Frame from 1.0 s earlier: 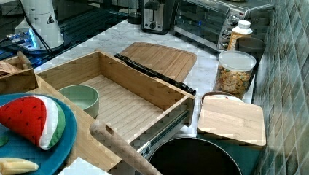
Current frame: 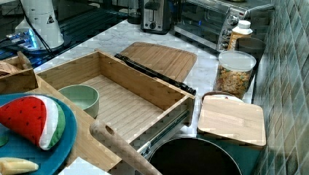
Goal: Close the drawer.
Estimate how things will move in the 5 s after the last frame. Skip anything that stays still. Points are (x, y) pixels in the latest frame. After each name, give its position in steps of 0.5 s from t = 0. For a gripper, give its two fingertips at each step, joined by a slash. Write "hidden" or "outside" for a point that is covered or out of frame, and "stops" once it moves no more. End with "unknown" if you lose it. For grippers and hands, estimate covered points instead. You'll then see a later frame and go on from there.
wooden drawer with black handle: (115, 101) (115, 101) (115, 101) (115, 101) (115, 101) (111, 103) (94, 114) (77, 124) (67, 131) (58, 138) (53, 141)
black robot gripper: outside outside (162, 70)/(166, 72) (162, 73)/(166, 74) (162, 77)/(166, 78) (158, 82)/(162, 83) (140, 91)/(144, 93) (121, 101)/(126, 102) (111, 107)/(116, 109) (103, 112)/(108, 115) (98, 116)/(103, 118)

